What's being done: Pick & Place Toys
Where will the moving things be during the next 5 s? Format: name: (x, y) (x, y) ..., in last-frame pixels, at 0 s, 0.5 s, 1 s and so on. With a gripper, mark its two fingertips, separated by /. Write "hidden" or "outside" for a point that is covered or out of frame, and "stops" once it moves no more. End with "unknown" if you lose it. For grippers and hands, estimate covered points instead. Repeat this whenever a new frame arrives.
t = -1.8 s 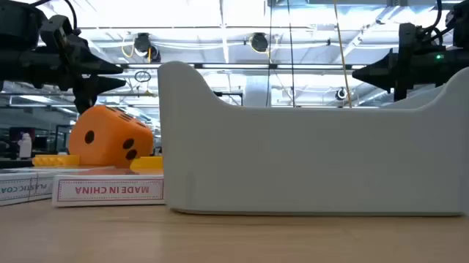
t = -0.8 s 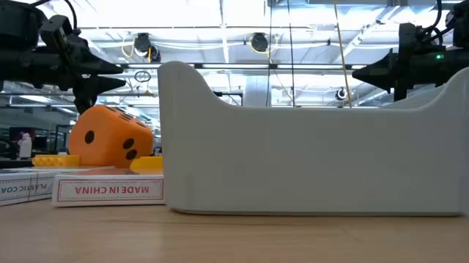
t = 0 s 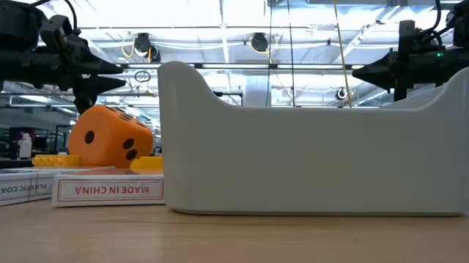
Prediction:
robot's left gripper: (127, 83)/(124, 71) (127, 83)/(124, 71) (129, 76)/(127, 64) (122, 32)/(118, 19) (123, 23)/(123, 12) (138, 42)/(141, 34) (138, 65)/(145, 58) (118, 83)/(132, 77) (114, 87)/(128, 81) (112, 104)/(127, 99) (112, 119)/(127, 116)
robot's right gripper: (351, 80)/(351, 80) (346, 24)/(346, 25) (298, 20)/(298, 20) (279, 28)/(279, 29) (270, 2)/(270, 2) (244, 23)/(244, 23) (241, 32)/(241, 32) (241, 29)/(241, 29) (241, 30)/(241, 30) (240, 28)/(240, 28) (238, 18)/(241, 31)

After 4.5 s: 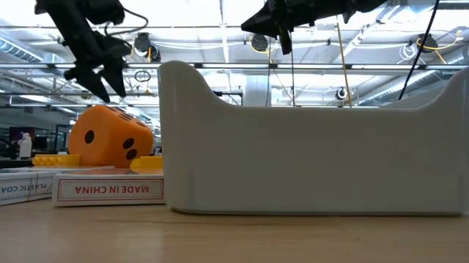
robot's left gripper: (112, 104)/(127, 99) (112, 119)/(127, 116) (112, 132)/(126, 126) (109, 132)/(123, 127) (110, 132)/(126, 126) (116, 129)/(135, 124) (115, 137)/(134, 135) (120, 142)/(139, 137) (123, 144)/(141, 139) (116, 146)/(132, 140) (110, 152)/(123, 141)
robot's right gripper: (240, 28)/(240, 28) (238, 18)/(241, 31) (238, 18)/(243, 42) (239, 19)/(243, 44) (239, 19)/(243, 44) (239, 20)/(243, 44) (239, 20)/(243, 44) stops

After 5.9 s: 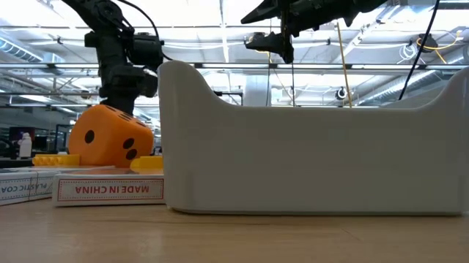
purple foam die: hidden hidden (139, 129) (180, 100) (215, 98) hidden hidden hidden hidden hidden hidden
robot's left gripper: (120, 137)/(126, 129) (119, 134)/(121, 129) (135, 116)/(138, 112) (176, 81)/(178, 77) (216, 82)/(218, 80) (230, 103)/(231, 102) (231, 113)/(232, 113) (230, 123)/(231, 124) (230, 127)/(231, 128) stops
robot's right gripper: (240, 23)/(244, 46) (240, 23)/(244, 46) (240, 23)/(244, 46) (240, 23)/(244, 45) (261, 44)/(266, 63) (270, 60)/(276, 75) stops

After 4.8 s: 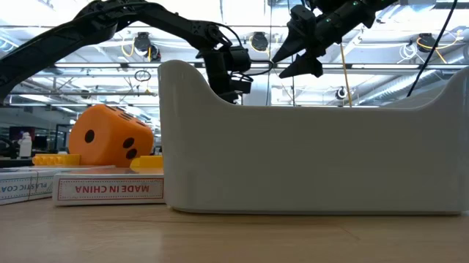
robot's left gripper: (230, 127)/(231, 127) (231, 125)/(234, 126) (231, 87)/(234, 80) (205, 105)/(208, 92) (183, 87)/(187, 77) (179, 76)/(183, 66) (180, 74)/(184, 63) (180, 74)/(185, 63) (183, 71)/(187, 59) (191, 51)/(194, 36) (164, 47)/(166, 28)
robot's right gripper: (271, 63)/(278, 78) (271, 63)/(278, 78) (263, 64)/(271, 76) (252, 108)/(258, 114) (243, 125)/(245, 127) (248, 138)/(248, 138) (242, 143)/(242, 143) (236, 135)/(236, 135) (219, 116)/(219, 116) (241, 60)/(241, 60) (284, 16)/(284, 19)

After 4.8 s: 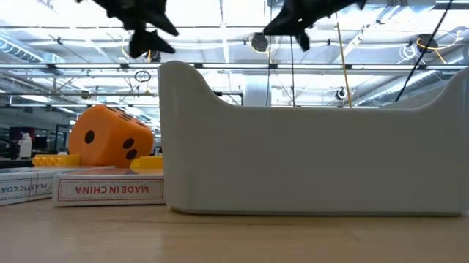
robot's left gripper: (175, 51)/(178, 34) (159, 47)/(162, 29) (161, 52)/(165, 36) (162, 54)/(166, 38) (165, 51)/(169, 34) stops
robot's right gripper: (263, 31)/(263, 32) (329, 28)/(329, 30) (394, 65)/(395, 65) (425, 105)/(434, 105) (430, 129)/(436, 126) (427, 141)/(429, 138) (445, 156)/(448, 150) (444, 165)/(447, 159) (443, 164)/(444, 161) (440, 163)/(442, 161) (432, 159)/(435, 158)

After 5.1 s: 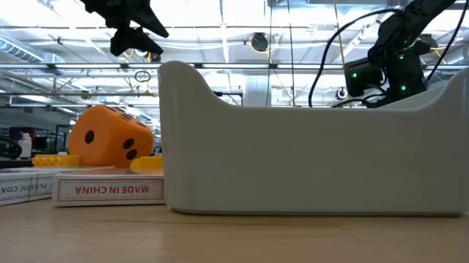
green toy brick: hidden (331, 94) (297, 53) (261, 20) (250, 29) (240, 39) (236, 36) (236, 31) stops
robot's left gripper: (165, 51)/(170, 35) (173, 39)/(178, 22) (188, 35)/(191, 14) (223, 37)/(225, 15) (223, 30)/(230, 21) (225, 37)/(236, 30) (225, 42)/(237, 34) (227, 41)/(239, 32) stops
robot's right gripper: (429, 157)/(432, 157) (354, 111)/(359, 114) (287, 33)/(288, 40) (255, 14)/(256, 23) (239, 35)/(240, 44) (236, 36)/(237, 44) (237, 26)/(238, 35) (236, 25)/(237, 33) (236, 24)/(237, 32) (236, 24)/(237, 33) (238, 18)/(239, 37)

